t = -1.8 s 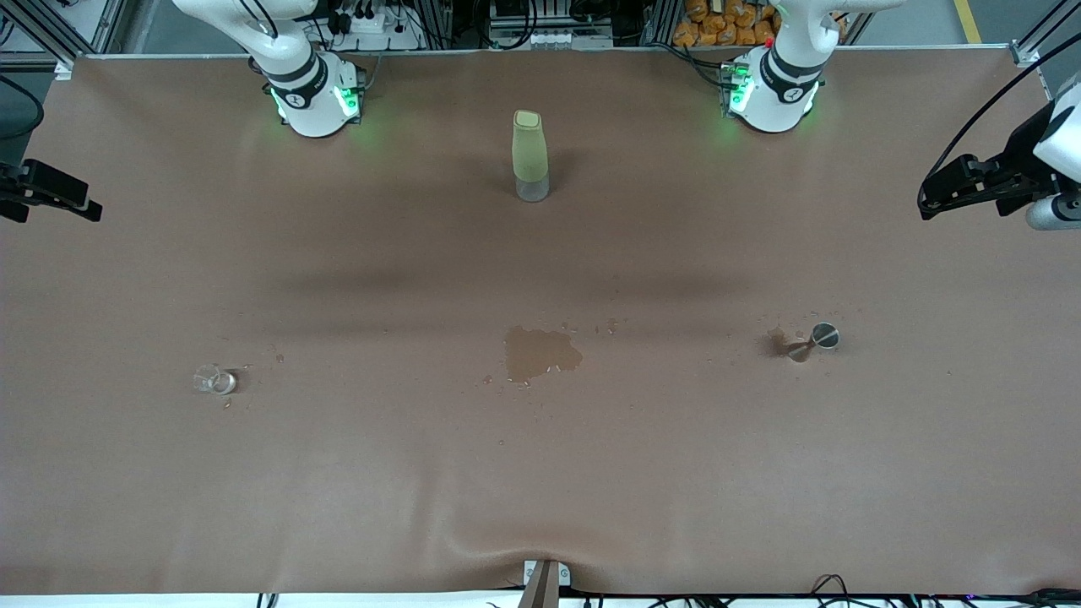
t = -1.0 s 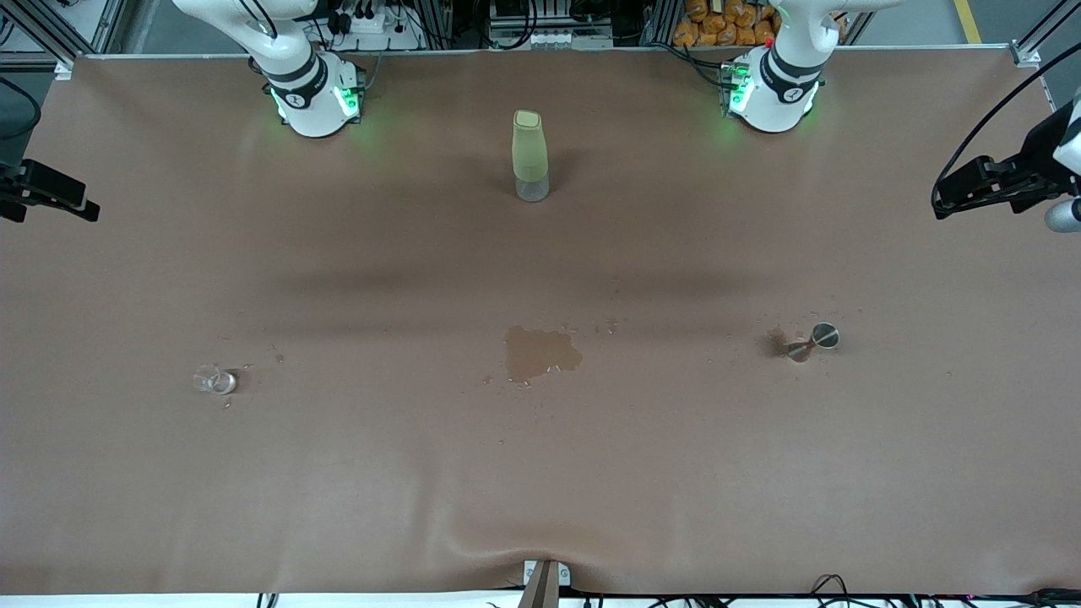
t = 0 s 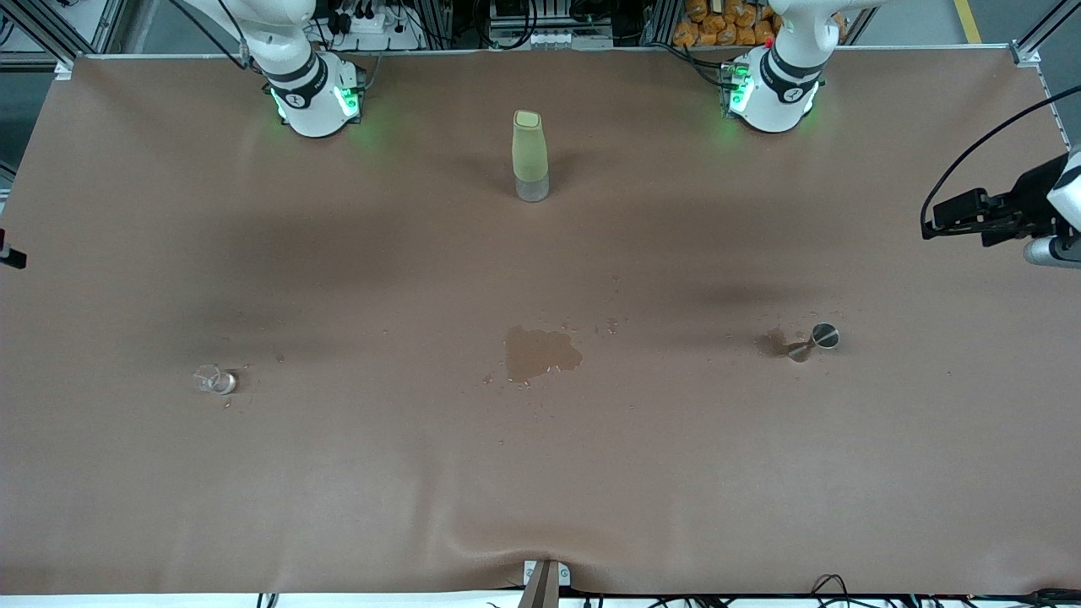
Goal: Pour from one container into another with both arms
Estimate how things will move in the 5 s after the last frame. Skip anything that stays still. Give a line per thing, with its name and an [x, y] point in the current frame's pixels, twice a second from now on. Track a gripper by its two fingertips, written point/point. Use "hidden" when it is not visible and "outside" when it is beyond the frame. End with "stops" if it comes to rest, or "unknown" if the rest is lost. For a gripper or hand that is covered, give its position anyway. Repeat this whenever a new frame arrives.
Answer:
robot's left gripper: [925, 235]/[980, 241] [921, 249]/[960, 269] [910, 267]/[933, 298] [893, 287]/[911, 326] [866, 309]/[880, 347] [843, 304]/[853, 343] [833, 317]/[842, 353] [816, 326]/[825, 360] [807, 329]/[815, 361] [801, 331]/[809, 361] [799, 335]/[806, 360]
robot's right gripper: outside/[20, 263] [1, 318]/[42, 287] [63, 351]/[92, 310] [108, 380]/[132, 335] [124, 394]/[148, 349] [155, 397]/[179, 354] [180, 393]/[199, 349] [189, 397]/[209, 354] [201, 401]/[222, 359] [217, 405]/[237, 363] [225, 405]/[244, 363]

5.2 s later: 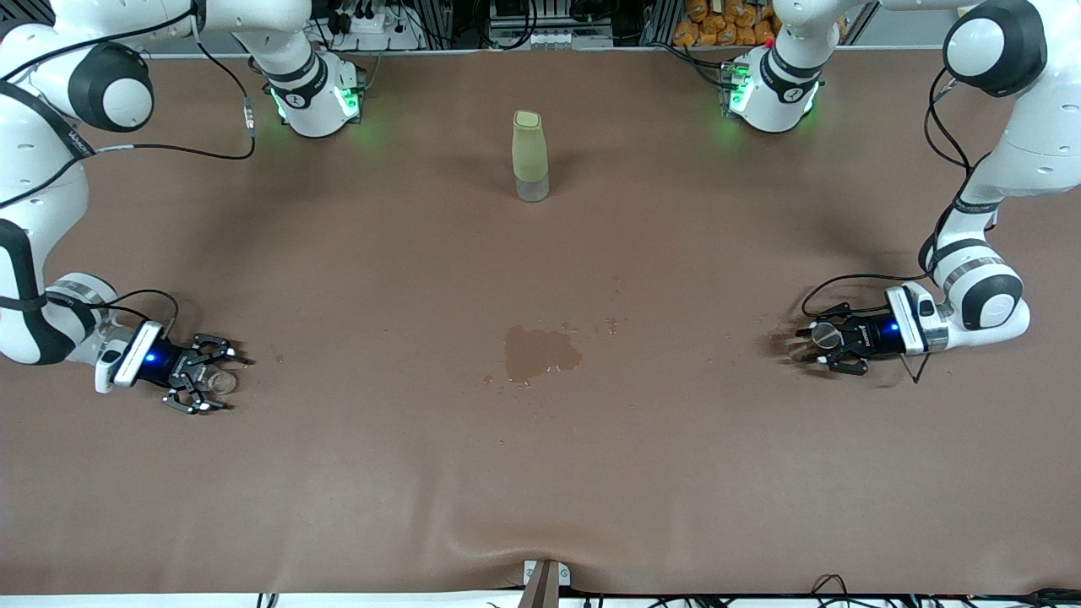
small clear glass cup: [216, 380] [218, 380] [223, 378] [219, 378] [219, 381] [220, 387] [222, 404] [230, 419] [243, 419] [268, 403] [314, 393]
metal jigger: [814, 343] [814, 343] [816, 344] [815, 347] [797, 347] [756, 346] [666, 345] [588, 351] [556, 362] [556, 374] [553, 377]
robot's left gripper: [797, 336]/[803, 359] [797, 338]/[801, 356] [801, 346]/[804, 356] [796, 345]/[799, 355] [800, 348]/[801, 358] [736, 342]/[736, 353] [651, 344]/[649, 355] [573, 351]/[572, 363] [541, 367]/[542, 380] [540, 377]/[542, 389] [541, 381]/[543, 393]
robot's right gripper: [228, 406]/[247, 364] [230, 406]/[250, 364] [243, 401]/[255, 373] [250, 392]/[254, 384] [249, 395]/[253, 388] [253, 405]/[256, 398] [256, 421]/[259, 412] [265, 439]/[268, 430] [280, 435]/[283, 425] [311, 415]/[313, 405] [355, 402]/[356, 391]

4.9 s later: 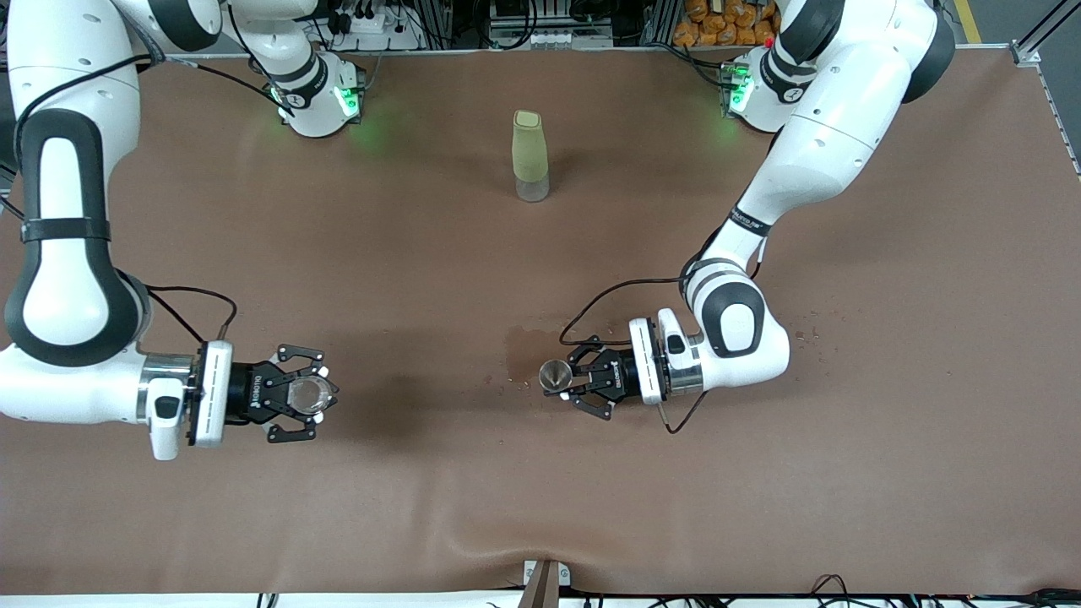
small clear glass cup: [309, 393] [341, 389] [380, 392] [419, 392] [455, 383] [486, 373] [500, 362] [513, 351] [524, 338] [532, 327] [529, 326]
metal jigger: [554, 377] [546, 377] [542, 378] [539, 378] stops
robot's right gripper: [350, 403]/[351, 393] [379, 395]/[380, 385] [421, 398]/[423, 387] [462, 397]/[464, 387] [508, 385]/[511, 376] [529, 374]/[531, 365] [554, 358]/[556, 349] [561, 347]/[563, 339] [572, 333]/[573, 325] [581, 315]/[582, 308] [581, 314]/[582, 308]

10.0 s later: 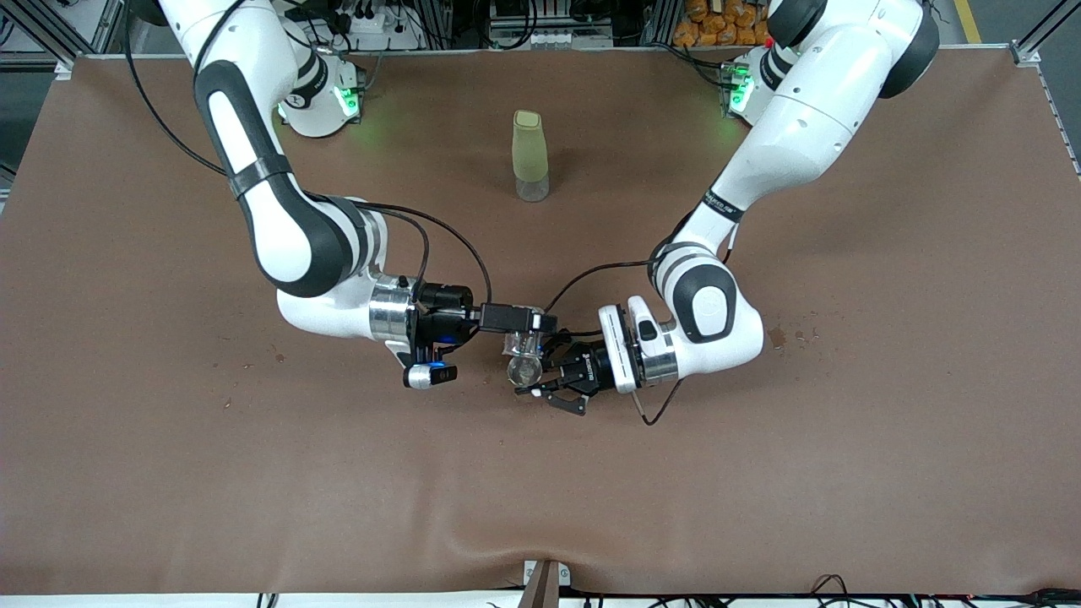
small clear glass cup: [524, 338] [522, 336] [523, 336] [514, 343] [470, 366] [403, 397] [335, 429] [290, 436] [269, 416] [251, 398] [244, 391]
metal jigger: [524, 373] [529, 372] [544, 377] [590, 383] [657, 378] [720, 364] [783, 350] [817, 341] stops
robot's left gripper: [512, 379]/[514, 391] [516, 378]/[518, 391] [522, 379]/[524, 392] [563, 387]/[566, 399] [662, 378]/[663, 390] [746, 355]/[746, 367] [794, 344]/[794, 354] [804, 336]/[804, 347] [802, 329]/[804, 348] [840, 313]/[841, 357] [915, 322]/[922, 363]
robot's right gripper: [579, 326]/[579, 326] [579, 329]/[577, 329] [579, 329]/[578, 329] [576, 328]/[576, 327] [535, 359]/[536, 355] [475, 405]/[477, 398] [384, 449]/[387, 442] [320, 448]/[323, 440] [297, 424]/[300, 416] [283, 409]/[286, 402] [272, 401]/[274, 394]

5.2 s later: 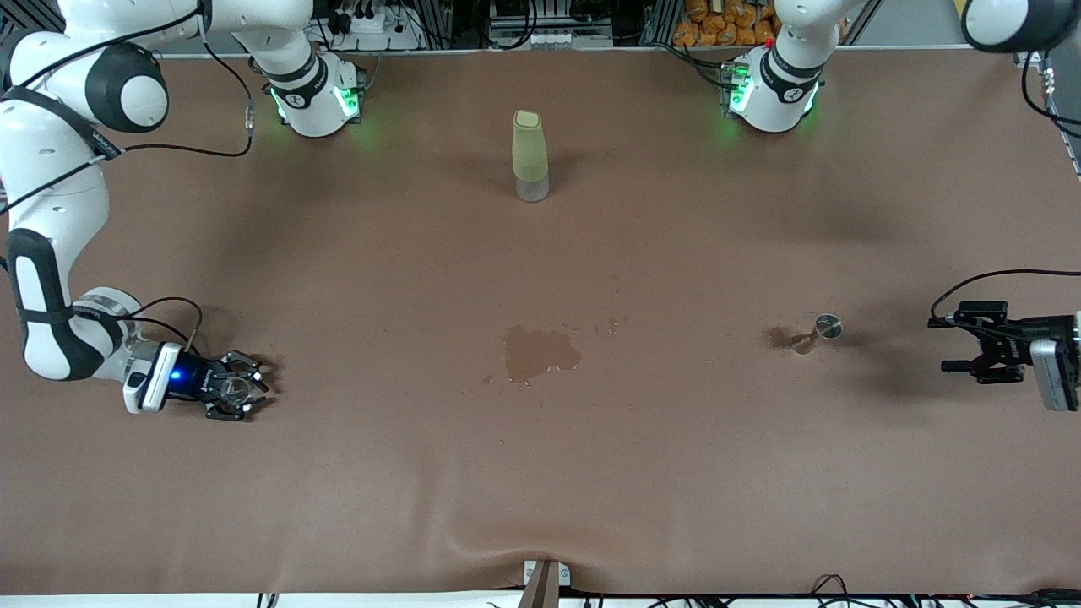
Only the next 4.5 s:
robot's left gripper: [929, 326]/[942, 365] [905, 300]/[960, 327] [885, 261]/[955, 277] [927, 224]/[1002, 229] [929, 207]/[1004, 208] [929, 206]/[1003, 204] [911, 216]/[983, 215] stops
robot's right gripper: [272, 402]/[275, 392] [261, 415]/[274, 377] [247, 415]/[262, 370] [217, 405]/[228, 359] [214, 404]/[220, 357] [211, 411]/[218, 364] [179, 407]/[197, 364] [151, 397]/[184, 359] [68, 351]/[122, 322] [43, 283]/[105, 271]

